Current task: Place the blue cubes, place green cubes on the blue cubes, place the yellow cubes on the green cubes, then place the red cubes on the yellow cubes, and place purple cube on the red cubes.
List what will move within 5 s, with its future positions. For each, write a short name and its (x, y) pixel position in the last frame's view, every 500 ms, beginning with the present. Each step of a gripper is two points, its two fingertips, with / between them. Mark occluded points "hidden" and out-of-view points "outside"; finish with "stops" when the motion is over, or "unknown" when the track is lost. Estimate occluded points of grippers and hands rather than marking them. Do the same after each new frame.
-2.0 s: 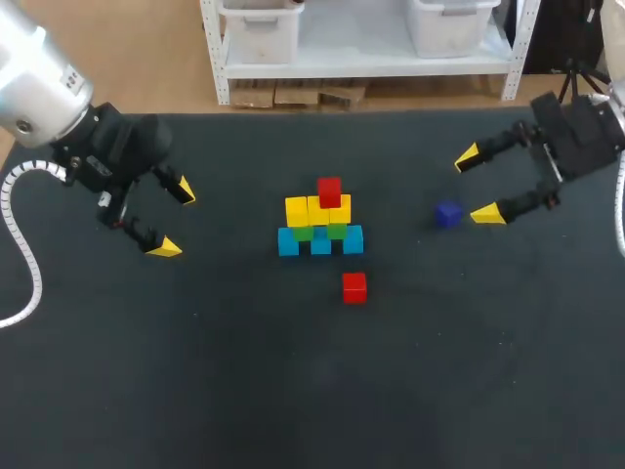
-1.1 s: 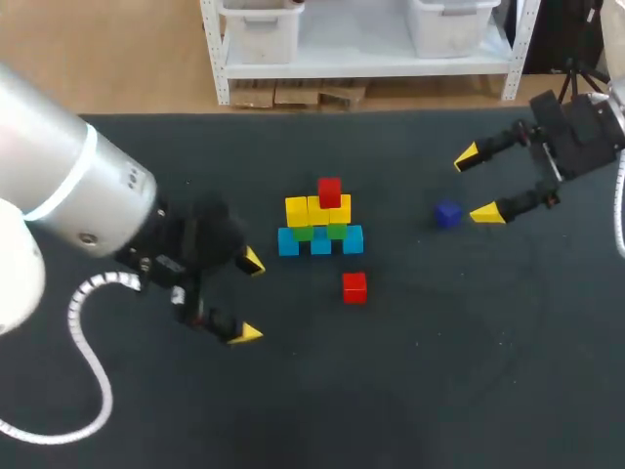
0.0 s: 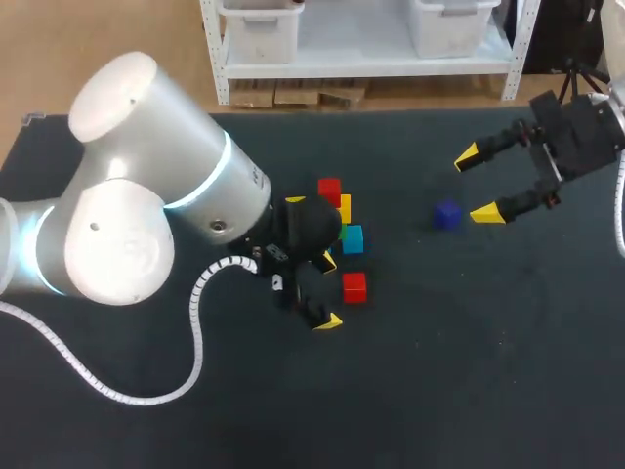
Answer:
red cube: (355, 288) (355, 288) (355, 288) (355, 288) (338, 291) (289, 248) (282, 214) (288, 197) (299, 194) (304, 190) (306, 189)
robot's left gripper: (330, 270)/(334, 321) (339, 266)/(344, 316) (350, 265)/(353, 314) (350, 274)/(352, 298) (335, 279)/(336, 296) (284, 238)/(284, 255) (274, 196)/(274, 213) (283, 184)/(283, 200) (297, 183)/(296, 199) (301, 180)/(301, 195) (301, 178)/(300, 193)

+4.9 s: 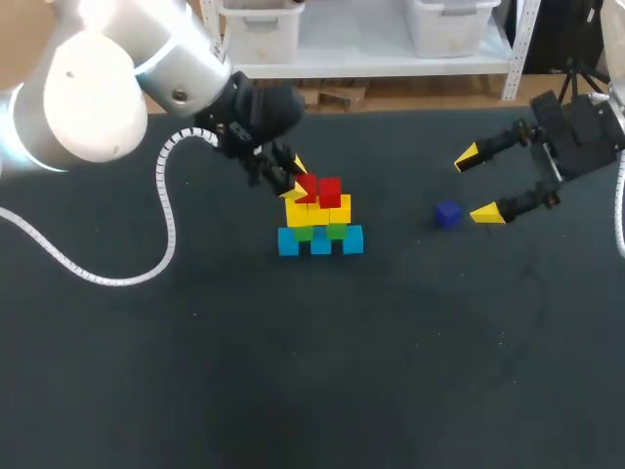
robot's left gripper: (301, 178)/(301, 193) (302, 180)/(301, 195) (303, 183)/(302, 198) (302, 184)/(302, 199) (303, 185)/(303, 199) (304, 176)/(304, 208) (286, 152)/(283, 199) (218, 168)/(211, 219) (188, 177)/(183, 229) stops
robot's right gripper: (472, 215)/(458, 168) (472, 215)/(458, 168) (472, 215)/(458, 168) (472, 215)/(458, 168) (472, 215)/(458, 168) (472, 215)/(458, 168) (472, 215)/(458, 168) (472, 215)/(458, 168) (477, 219)/(460, 171) (483, 216)/(449, 170) (466, 213)/(432, 174)

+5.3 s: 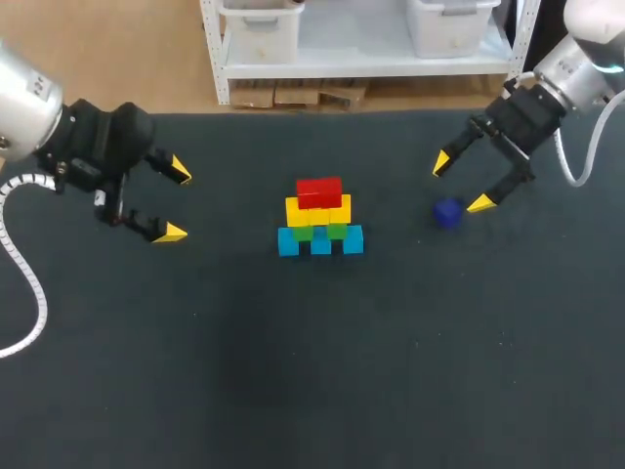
purple cube: (448, 214) (448, 215) (447, 216) (447, 217) (447, 217) (446, 217) (443, 211) (424, 210) (400, 209) (368, 194) (343, 181)
robot's right gripper: (467, 209)/(436, 175) (467, 216)/(445, 192) (458, 222)/(441, 202) (467, 234)/(432, 199) (465, 223)/(432, 195) (454, 217)/(440, 206) (452, 210)/(440, 199) (436, 202)/(425, 191) (402, 208)/(394, 195) (357, 193)/(357, 176) (342, 184)/(348, 164)

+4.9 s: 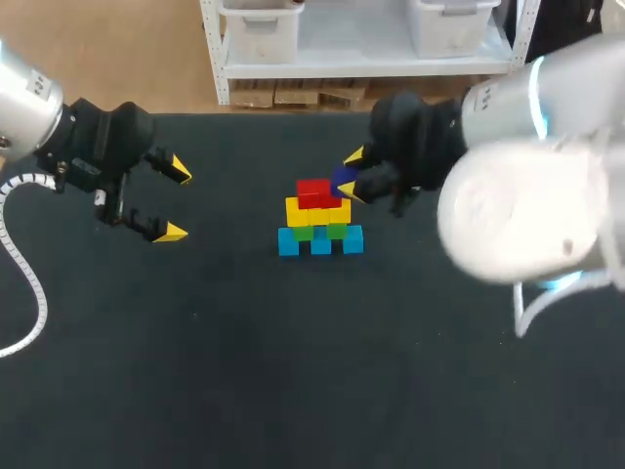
purple cube: (345, 183) (336, 173) (337, 171) (336, 175) (329, 173) (322, 173) stops
robot's right gripper: (345, 187)/(350, 167) (336, 179)/(342, 159) (339, 177)/(342, 157) (338, 180)/(338, 161) (332, 177)/(331, 159) (326, 176)/(324, 160) stops

